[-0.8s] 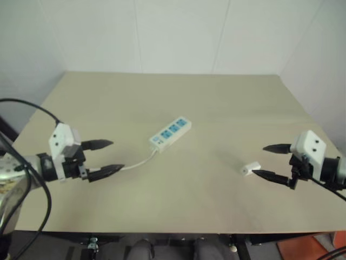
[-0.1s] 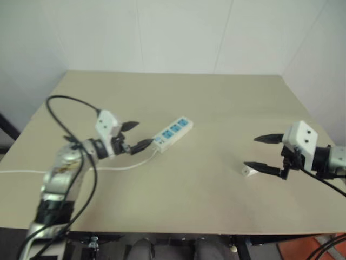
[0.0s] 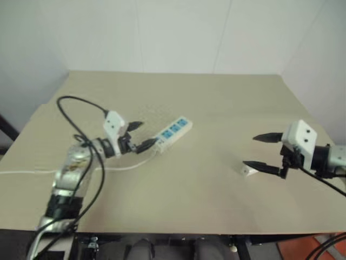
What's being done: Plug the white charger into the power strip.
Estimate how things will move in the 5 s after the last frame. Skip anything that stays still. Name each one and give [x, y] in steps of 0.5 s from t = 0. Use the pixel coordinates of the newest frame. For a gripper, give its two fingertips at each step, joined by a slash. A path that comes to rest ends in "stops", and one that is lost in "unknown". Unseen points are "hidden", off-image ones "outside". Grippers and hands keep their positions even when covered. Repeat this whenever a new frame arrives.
white power strip with blue sockets: [171, 134] [173, 134] [173, 135] [181, 143] [191, 168] [196, 180] stops
white charger: [252, 169] [252, 169] [252, 169] [252, 169] [252, 169] [252, 169] [246, 166] [230, 160] [207, 150] [187, 158] [183, 164]
left gripper: [144, 123]/[158, 139] [157, 128]/[170, 143] [163, 133]/[173, 146] [169, 141]/[178, 155] [175, 159]/[181, 179] [177, 169]/[182, 191] stops
right gripper: [252, 139]/[242, 161] [252, 137]/[241, 160] [251, 135]/[240, 158] [250, 131]/[239, 155] [245, 137]/[237, 161] [244, 148]/[247, 172] [238, 154]/[245, 174] [225, 152]/[228, 167] [204, 145]/[201, 156] [183, 152]/[179, 162] [178, 158]/[175, 167]

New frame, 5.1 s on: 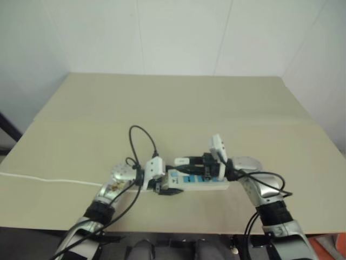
white charger: [182, 164] [184, 164] [186, 164] [186, 165] [187, 167] [190, 168] [191, 169] [189, 171] stops
left gripper: [179, 168]/[184, 191] [179, 169]/[184, 191] [178, 169]/[184, 191] [179, 169]/[184, 191] [179, 169]/[184, 191] [179, 169]/[184, 192] [179, 170]/[184, 192] [178, 170]/[183, 193] [176, 171]/[181, 197] [159, 165]/[160, 190] [131, 163]/[130, 190]
right gripper: [178, 159]/[174, 168] [180, 159]/[176, 167] [181, 158]/[178, 166] [182, 160]/[179, 168] [183, 161]/[179, 170] [186, 162]/[182, 172] [187, 163]/[183, 175] [187, 165]/[183, 180] [184, 165]/[184, 188] [211, 156]/[208, 177] [246, 147]/[242, 170]

